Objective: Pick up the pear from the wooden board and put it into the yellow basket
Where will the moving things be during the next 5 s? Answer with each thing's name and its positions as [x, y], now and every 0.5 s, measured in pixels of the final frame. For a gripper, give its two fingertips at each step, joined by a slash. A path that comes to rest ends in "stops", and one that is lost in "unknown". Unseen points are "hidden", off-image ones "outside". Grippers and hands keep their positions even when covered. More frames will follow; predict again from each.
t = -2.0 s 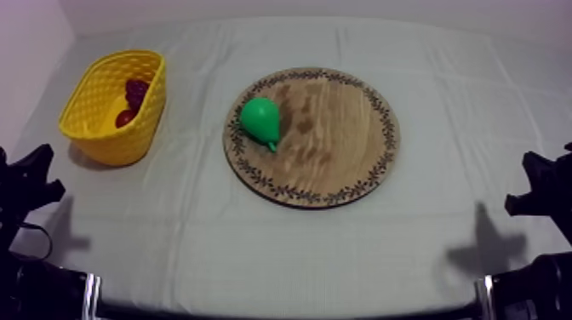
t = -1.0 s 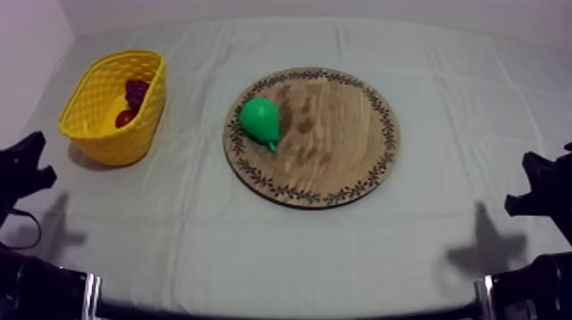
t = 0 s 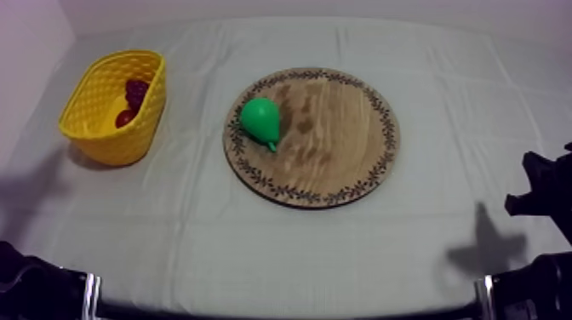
green pear: [261, 122] [261, 122] [261, 122] [261, 122] [261, 122] [261, 122] [261, 122] [261, 122] [257, 118] [247, 108] [237, 98]
robot's left gripper: outside outside outside [213, 47]/[213, 47] [204, 57]/[238, 59] [190, 66]/[253, 67] [208, 93]/[269, 96] [227, 112]/[283, 115] [233, 117]/[288, 122] [238, 119]/[276, 123] [226, 99]/[266, 103]

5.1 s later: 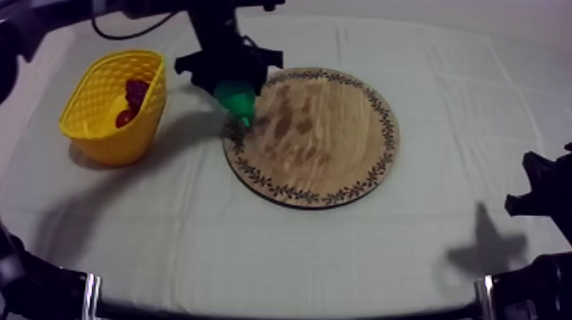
green pear: [235, 96] [151, 83] [107, 57] [96, 69] [91, 86] [100, 97] [109, 107] [114, 114] stops
robot's left gripper: [217, 92]/[257, 97] [133, 83]/[174, 90] [97, 49]/[135, 49] [83, 71]/[120, 70] [81, 81]/[117, 81] [73, 73]/[125, 69] [58, 42]/[94, 32] [25, 13]/[27, 12] [14, 73]/[14, 73] [26, 125]/[27, 124] [36, 138]/[36, 138]

